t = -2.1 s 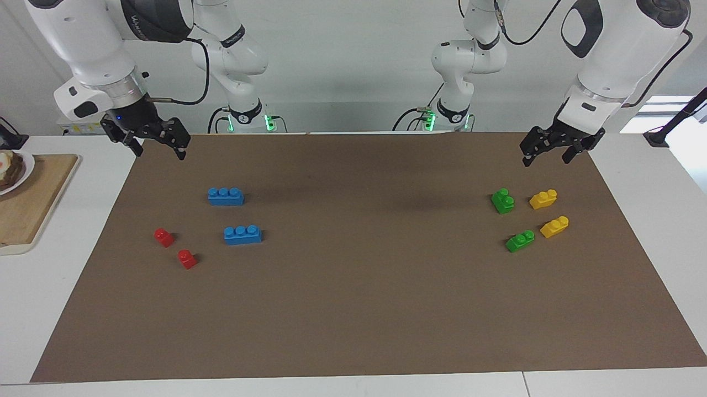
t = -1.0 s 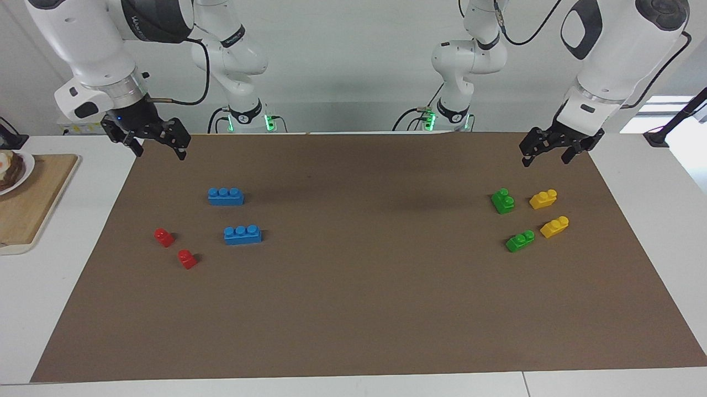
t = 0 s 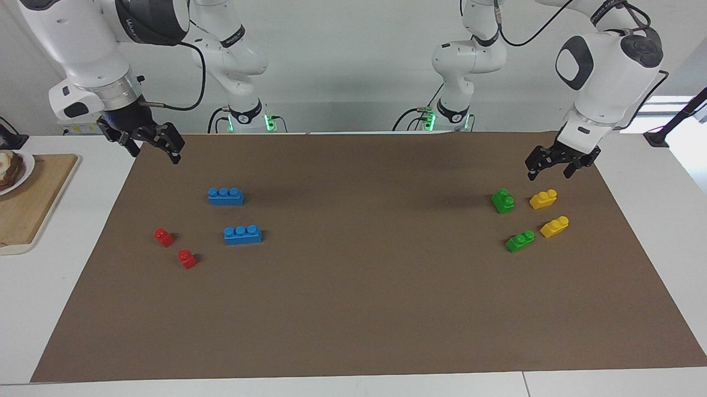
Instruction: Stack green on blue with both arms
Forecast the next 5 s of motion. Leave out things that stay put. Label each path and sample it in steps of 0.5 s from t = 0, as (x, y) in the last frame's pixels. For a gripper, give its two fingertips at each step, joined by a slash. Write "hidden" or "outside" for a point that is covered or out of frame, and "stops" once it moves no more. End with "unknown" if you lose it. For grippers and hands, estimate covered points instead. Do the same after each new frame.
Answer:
green brick: (503, 201) (503, 201) (503, 201) (503, 201) (503, 201) (505, 201) (516, 200) (508, 200) (493, 196) (477, 191) (469, 184)
robot's left gripper: (533, 177)/(566, 175) (514, 183)/(544, 181) (504, 194)/(532, 191) (496, 203)/(522, 198) (493, 203)/(517, 196) (498, 202)/(507, 199) (508, 202)/(516, 198) (500, 202)/(507, 196) (491, 201)/(496, 194) (477, 197)/(481, 189) (465, 190)/(468, 181)
robot's right gripper: (138, 154)/(176, 161) (171, 159)/(189, 181) (190, 180)/(195, 208) (208, 202)/(206, 231) (220, 215)/(218, 243) (230, 217)/(228, 244) (234, 219)/(233, 246) (235, 223)/(235, 249) (233, 225)/(232, 251) stops

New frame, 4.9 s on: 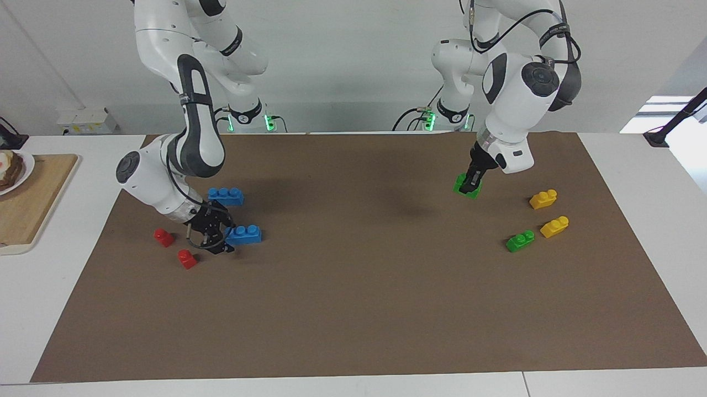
long blue brick: (243, 235) (246, 237) (279, 236) (327, 228) (366, 219) (373, 220) stops
green brick: (467, 185) (474, 178) (471, 172) (468, 169) (466, 172) (460, 180) (445, 184) (435, 188) (416, 198) (403, 211) (388, 213)
robot's left gripper: (464, 192)/(467, 183) (471, 184)/(473, 175) (474, 176)/(475, 167) (467, 175)/(467, 166) (466, 178)/(465, 168) (461, 187)/(458, 177) (448, 190)/(445, 180) (435, 194)/(431, 185) (417, 204)/(412, 195) (404, 219)/(399, 210) (387, 220)/(382, 211)
robot's right gripper: (233, 228)/(232, 251) (236, 235)/(235, 246) (256, 237)/(256, 246) (322, 227)/(322, 237) (362, 214)/(363, 223) (363, 219)/(364, 228) stops

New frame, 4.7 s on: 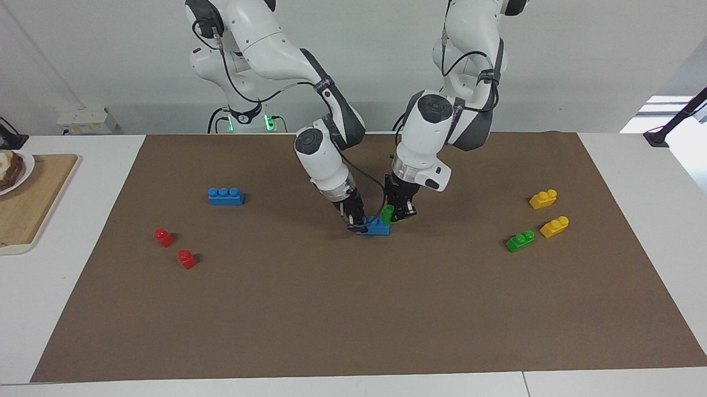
green brick: (392, 213) (385, 214) (382, 214) (381, 215) (380, 216) stops
robot's left gripper: (394, 221)/(390, 211) (385, 220)/(380, 211) (381, 220)/(378, 211) (381, 220)/(379, 211) (379, 222)/(378, 213) (377, 224)/(377, 215) (377, 224)/(377, 215) (390, 227)/(388, 207) (441, 212)/(433, 185) (505, 185)/(502, 158) (519, 172)/(539, 154)
robot's right gripper: (366, 224)/(366, 233) (366, 224)/(366, 233) (366, 224)/(366, 233) (366, 224)/(366, 233) (366, 224)/(366, 233) (365, 224)/(365, 233) (366, 224)/(366, 233) (365, 224)/(365, 233) (359, 223)/(357, 243) (353, 218)/(351, 243) (302, 212)/(314, 233)

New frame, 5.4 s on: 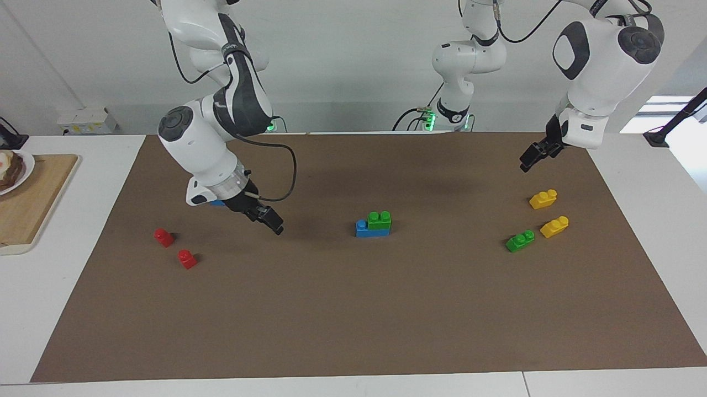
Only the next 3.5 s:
robot's left gripper: (526, 169)/(551, 155) (528, 169)/(557, 158) (512, 169)/(544, 162) (512, 166)/(545, 161) (513, 166)/(546, 161) (518, 154)/(553, 150) (520, 141)/(555, 137) (519, 139)/(554, 136)
robot's right gripper: (257, 220)/(280, 232) (203, 199)/(235, 205) (171, 148)/(206, 152) (170, 140)/(205, 144) (170, 140)/(205, 144) (171, 140)/(208, 142) (165, 143)/(202, 147) (163, 142)/(201, 145)

